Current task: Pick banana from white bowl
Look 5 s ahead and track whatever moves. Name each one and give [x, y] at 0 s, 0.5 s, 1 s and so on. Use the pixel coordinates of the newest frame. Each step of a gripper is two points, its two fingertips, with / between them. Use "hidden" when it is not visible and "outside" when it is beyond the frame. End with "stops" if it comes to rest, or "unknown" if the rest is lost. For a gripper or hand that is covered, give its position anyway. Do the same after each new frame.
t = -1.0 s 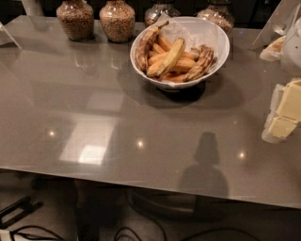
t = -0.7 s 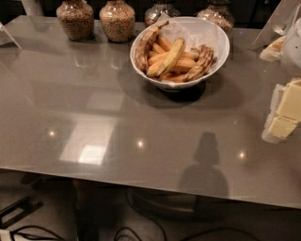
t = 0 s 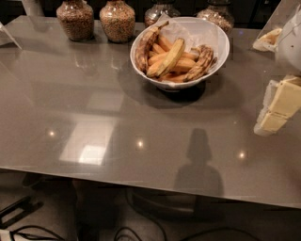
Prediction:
robot gripper: [260, 132]/[254, 47] [244, 117]/[238, 29] [229, 102]/[221, 12] [218, 89]/[205, 4] [192, 71]/[175, 0] [198, 70]/[172, 0] [203, 67]/[169, 1] [195, 51]/[167, 14] [183, 39]/[174, 28] [188, 48]/[169, 30] [188, 53]/[167, 35]

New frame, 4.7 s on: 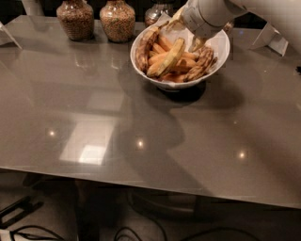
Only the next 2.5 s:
robot gripper: [190, 51]/[167, 31] [187, 54]/[167, 36] [183, 57]/[168, 42] [184, 57]/[170, 47] [188, 54]/[174, 43] [191, 50]/[178, 38]

